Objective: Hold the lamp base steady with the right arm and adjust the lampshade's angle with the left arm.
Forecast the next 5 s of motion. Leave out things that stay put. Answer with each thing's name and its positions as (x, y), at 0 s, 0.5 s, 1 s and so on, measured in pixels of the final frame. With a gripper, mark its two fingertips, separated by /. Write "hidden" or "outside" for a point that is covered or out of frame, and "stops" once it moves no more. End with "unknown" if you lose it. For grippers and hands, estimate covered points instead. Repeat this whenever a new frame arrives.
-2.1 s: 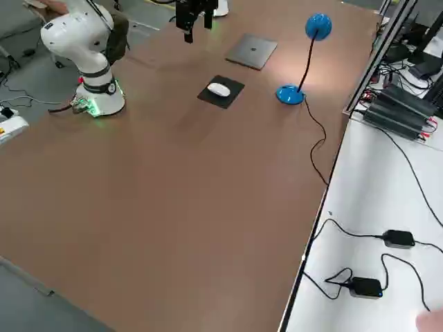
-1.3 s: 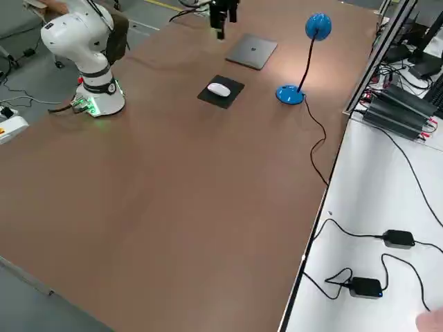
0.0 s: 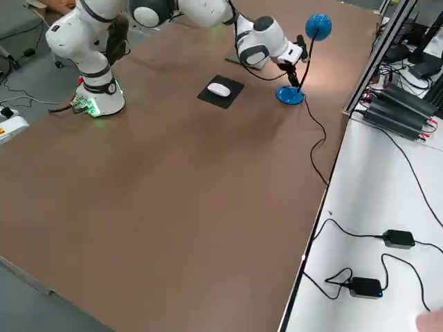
robot's left gripper: outside outside outside (316, 8)/(336, 12) (315, 14)/(334, 18) (313, 19)/(332, 24) (314, 21)/(333, 25) (315, 23)/(335, 27) (312, 26)/(332, 31) (313, 27)/(330, 32) (317, 28)/(329, 32)
robot's right gripper: (298, 86)/(294, 71) (304, 94)/(299, 81) (305, 92)/(301, 81) (303, 93)/(300, 86) (303, 92)/(301, 88) stops

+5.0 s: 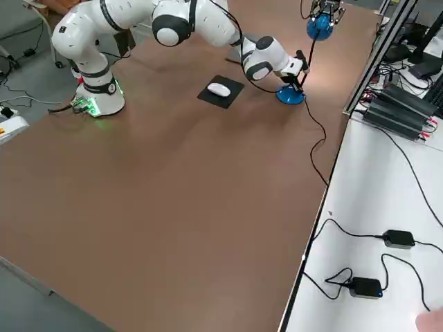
blue lampshade: (320, 27) (319, 27) (318, 26) (316, 26) (313, 26) (311, 25) stops
robot's left gripper: (317, 28)/(329, 32) (317, 28)/(329, 32) (318, 28)/(328, 33) (318, 28)/(327, 33) (317, 27)/(324, 33) (315, 27)/(321, 33) (312, 24)/(321, 34) (311, 17)/(321, 29) outside outside outside

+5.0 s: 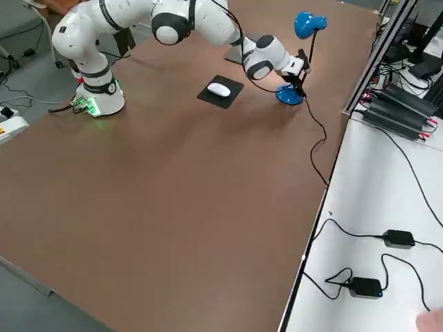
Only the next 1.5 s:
robot's right gripper: (305, 95)/(301, 83) (289, 93)/(286, 80) (257, 80)/(258, 68) (222, 48)/(234, 34)

